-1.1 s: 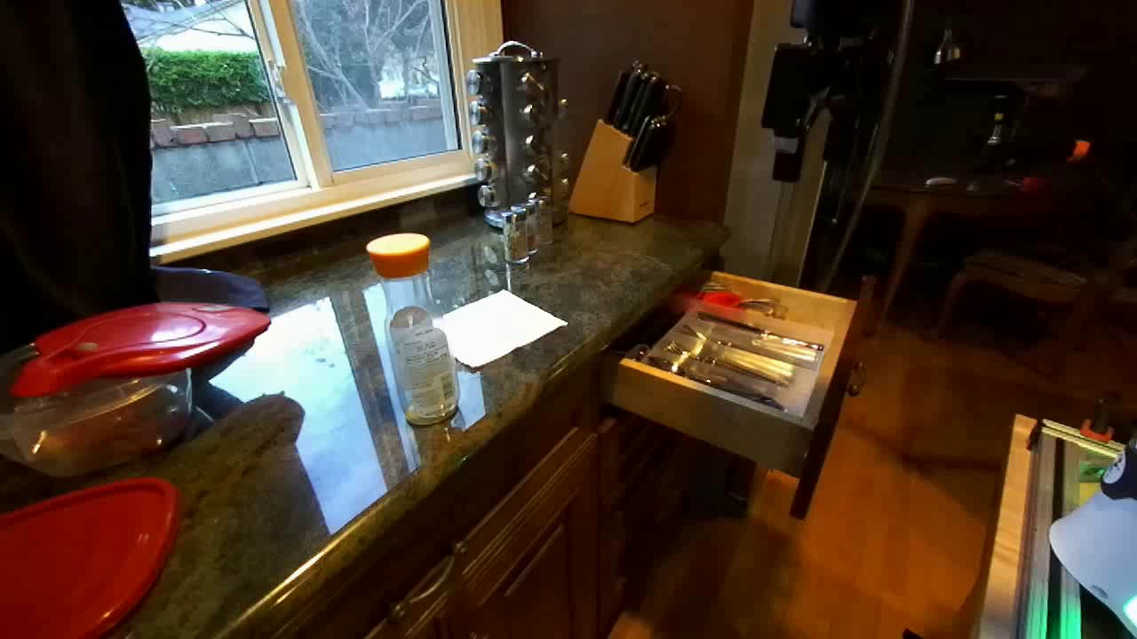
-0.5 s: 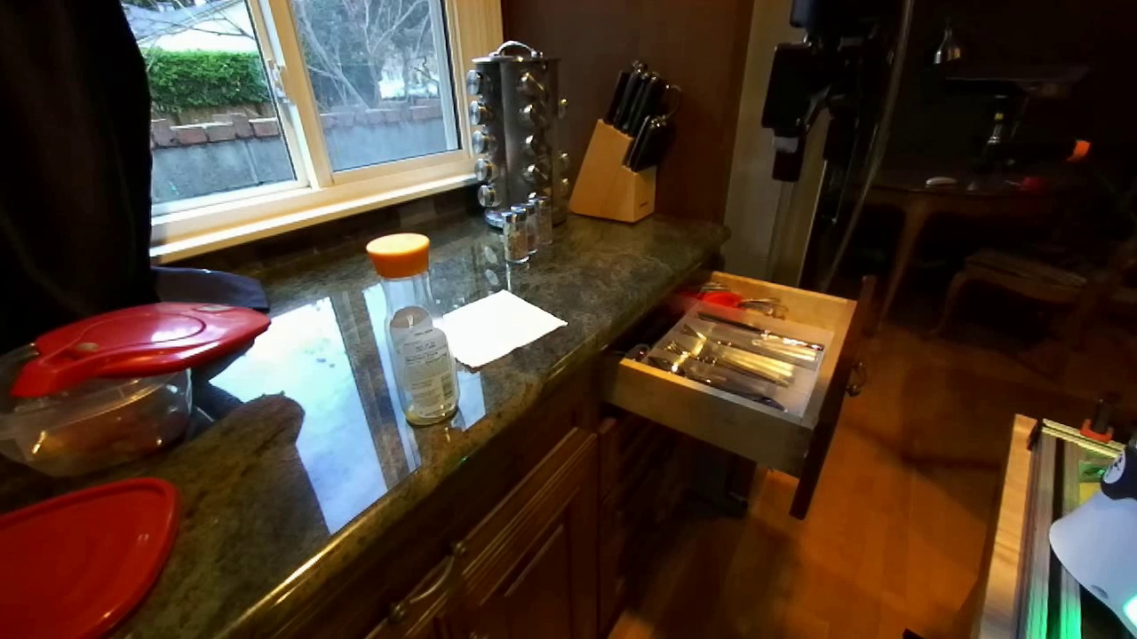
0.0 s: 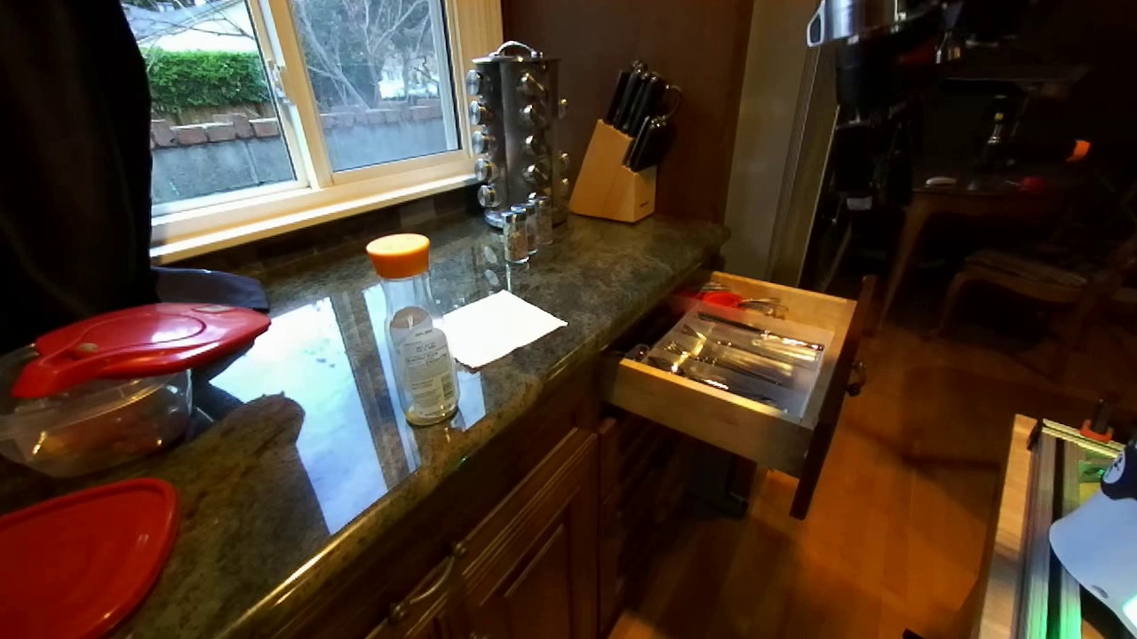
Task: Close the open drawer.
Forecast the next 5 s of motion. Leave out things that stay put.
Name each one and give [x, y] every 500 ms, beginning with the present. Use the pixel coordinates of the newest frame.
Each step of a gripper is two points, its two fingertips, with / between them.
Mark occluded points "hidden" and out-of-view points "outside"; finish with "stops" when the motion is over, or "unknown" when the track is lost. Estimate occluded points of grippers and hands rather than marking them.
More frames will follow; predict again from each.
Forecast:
wooden cutlery drawer: [741, 371] [741, 371] [741, 371] [741, 371] [741, 371] [736, 370] [721, 365] [707, 361] [684, 354] [662, 348] [638, 341]
black robot gripper: [879, 202]/[885, 195] [922, 266]/[925, 259] [927, 284]/[929, 276] [915, 293]/[917, 286] [894, 316]/[896, 309] [876, 339]/[878, 332] [851, 339]/[854, 332] [825, 339]/[829, 332] [801, 335]/[805, 328] [788, 335]/[791, 328] [779, 330]/[782, 323]

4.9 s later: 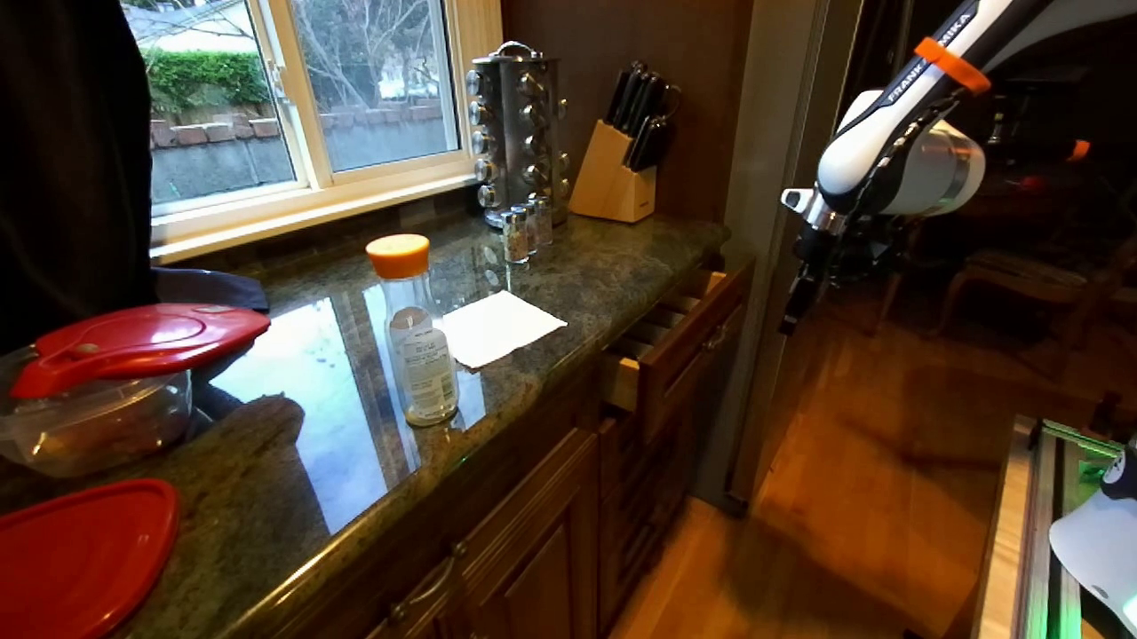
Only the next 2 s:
wooden cutlery drawer: [641, 343] [623, 336] stops
black robot gripper: [784, 334]/[787, 327] [753, 318]/[756, 313] [728, 316]/[732, 311] [749, 305]/[753, 300] [766, 273]/[771, 270]

